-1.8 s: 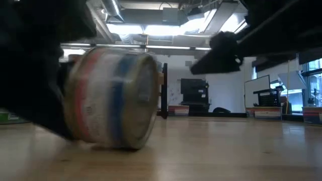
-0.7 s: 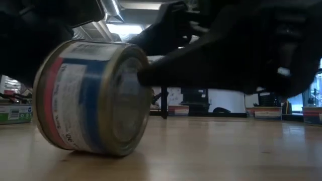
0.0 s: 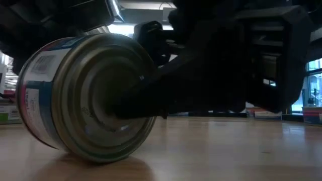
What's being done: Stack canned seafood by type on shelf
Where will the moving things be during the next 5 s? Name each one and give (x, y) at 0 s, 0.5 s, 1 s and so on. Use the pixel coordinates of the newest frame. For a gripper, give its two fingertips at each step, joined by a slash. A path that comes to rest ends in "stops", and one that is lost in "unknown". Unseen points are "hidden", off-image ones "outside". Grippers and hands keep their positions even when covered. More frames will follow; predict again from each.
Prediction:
blue and pink seafood can: (87, 98) (71, 95) (124, 87) (166, 97) (172, 100) (162, 92) (152, 83) (146, 83) (125, 63) (105, 43) (90, 43)
robot's left gripper: (114, 108)/(114, 108) (88, 128)/(88, 128) (60, 115)/(59, 115) (105, 107)/(98, 107) (142, 93)/(141, 98) (154, 80)/(154, 85) (154, 81)/(154, 85) (146, 86)/(144, 91) (120, 48)/(119, 51) (99, 30)/(99, 34) (93, 42)/(96, 47)
robot's right gripper: (111, 79)/(93, 59) (94, 71)/(83, 61) (132, 71)/(125, 62) (179, 92)/(172, 80) (181, 99)/(176, 88) (170, 89)/(167, 81) (158, 75)/(158, 69) (168, 76)/(163, 66) (232, 95)/(211, 78) (233, 122)/(216, 102) (230, 121)/(214, 101)

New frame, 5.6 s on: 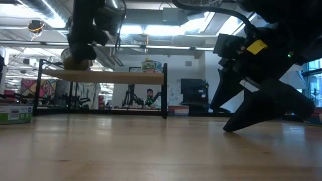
blue and pink seafood can: (75, 60) (70, 60) (73, 60) (72, 60) (72, 62) (71, 63) stops
robot's left gripper: (75, 58)/(77, 65) (69, 61)/(72, 70) (73, 60)/(75, 68) (71, 60)/(74, 69) (69, 61)/(72, 69) (69, 61)/(73, 70) (73, 57)/(78, 67) (73, 57)/(78, 67) (72, 57)/(76, 68) (84, 50)/(88, 54) (55, 47)/(53, 44)
robot's right gripper: (228, 121)/(213, 101) (227, 120)/(211, 100) (226, 120)/(211, 100) (227, 121)/(212, 101) (227, 121)/(212, 101) (227, 120)/(211, 100) (227, 120)/(211, 100) (227, 120)/(211, 101) (227, 121)/(212, 101) (227, 121)/(212, 101) (220, 115)/(206, 98)

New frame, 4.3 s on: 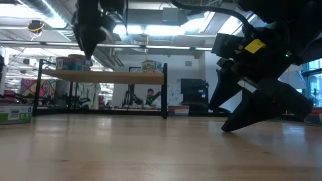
green and white tuna can: (6, 114) (6, 114) (6, 114) (6, 114) (26, 115) (74, 118) (109, 119) (122, 120) stops
robot's left gripper: (83, 51)/(88, 59) (77, 44)/(78, 40) (21, 68)/(14, 70) (3, 101)/outside (20, 111)/(13, 112) (71, 116)/(69, 116) (120, 109)/(119, 108) (98, 78)/(96, 78) (73, 111)/(72, 111) (117, 90)/(113, 85) (108, 112)/(104, 112)
robot's right gripper: (227, 121)/(212, 101) (225, 119)/(209, 100) (217, 113)/(203, 97) (217, 113)/(203, 97) (218, 114)/(203, 97) (218, 114)/(203, 97) (218, 114)/(203, 97) (210, 104)/(195, 92) (177, 78)/(174, 77) (184, 87)/(178, 83) (183, 85)/(176, 80)

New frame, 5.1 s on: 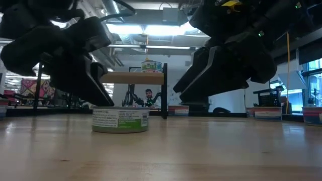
green and white tuna can: (120, 120) (114, 119) (113, 118) (112, 113) (112, 110) (112, 108) (125, 96) (149, 41) (150, 24) (145, 59) (146, 64)
robot's left gripper: (107, 113)/(102, 114) (99, 117)/(95, 117) (99, 117)/(95, 117) (97, 115)/(94, 115) (97, 115)/(94, 114) (98, 113)/(96, 112) (101, 107)/(99, 105) (112, 77)/(112, 74) (115, 82)/(116, 80) (111, 86)/(111, 85) (110, 87)/(111, 86)
robot's right gripper: (182, 84)/(174, 79) (165, 80)/(157, 71) (145, 104)/(133, 73) (142, 110)/(128, 78) (125, 115)/(114, 79) (122, 111)/(116, 92) (133, 91)/(128, 78) (158, 29)/(156, 22) (153, 16)/(155, 11) (146, 51)/(147, 46) (148, 61)/(150, 53)

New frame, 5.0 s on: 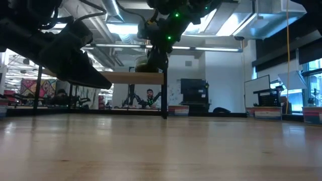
green and white tuna can: hidden hidden hidden hidden hidden hidden hidden hidden hidden (307, 122) (254, 121)
robot's right gripper: (148, 61)/(150, 53) (148, 61)/(151, 50) (149, 56)/(153, 46) (178, 30)/(179, 23) (241, 39)/(244, 35) (276, 72)/(276, 69) outside outside outside (294, 105)/(295, 107) (230, 108)/(232, 111)

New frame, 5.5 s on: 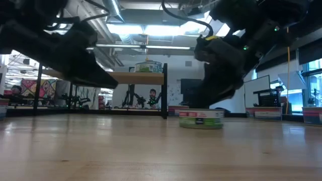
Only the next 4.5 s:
green and white tuna can: (201, 119) (198, 119) (199, 119) (201, 119) (203, 119) (202, 119) (200, 118) (197, 116) (195, 114) (192, 112)
robot's left gripper: (116, 86)/(117, 84) (151, 84)/(154, 82) (191, 90)/(193, 89) (187, 110)/(188, 110) (185, 121)/(185, 121) (181, 122)/(181, 122) (180, 122)/(180, 122) (177, 120)/(177, 120) (177, 119)/(177, 119) (177, 115)/(177, 115)
robot's right gripper: (198, 110)/(200, 112) (193, 85)/(191, 88) (234, 81)/(229, 81) (242, 98)/(237, 97) (241, 98)/(236, 97) (239, 92)/(228, 88) (231, 107)/(209, 88) (222, 120)/(201, 93) (213, 126)/(192, 100) (205, 118)/(194, 104)

